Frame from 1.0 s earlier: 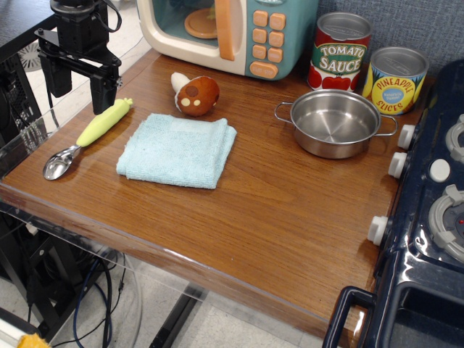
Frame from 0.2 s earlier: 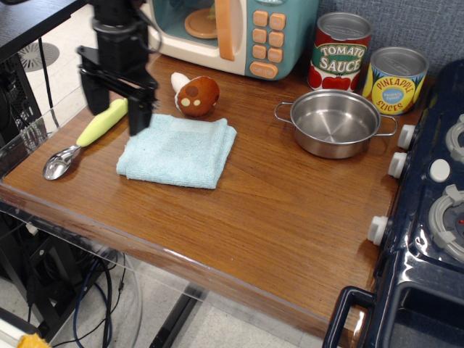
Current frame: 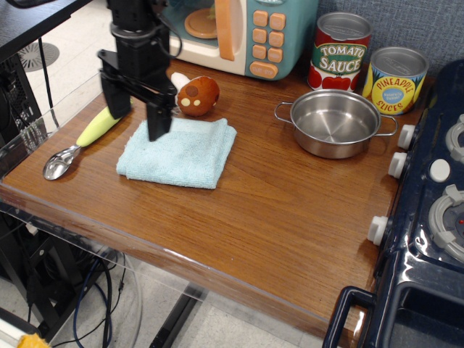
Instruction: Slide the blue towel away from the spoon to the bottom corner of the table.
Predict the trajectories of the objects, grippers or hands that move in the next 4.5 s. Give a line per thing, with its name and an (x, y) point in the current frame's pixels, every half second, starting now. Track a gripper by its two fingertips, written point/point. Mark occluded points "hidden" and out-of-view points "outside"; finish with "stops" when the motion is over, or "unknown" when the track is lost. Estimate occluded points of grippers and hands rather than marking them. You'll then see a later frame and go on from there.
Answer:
light blue folded towel: (178, 151) (178, 151) (178, 151) (203, 169) (232, 195) (262, 229) (275, 249) (272, 252) (268, 246) (268, 246)
black robot gripper: (119, 117)/(157, 139) (147, 123)/(182, 147) (158, 137)/(190, 159) (183, 151)/(215, 177) (213, 172)/(243, 205) (245, 200)/(271, 243) (258, 220)/(283, 267) (252, 221)/(277, 267) (246, 194)/(273, 240) (242, 175)/(270, 222)

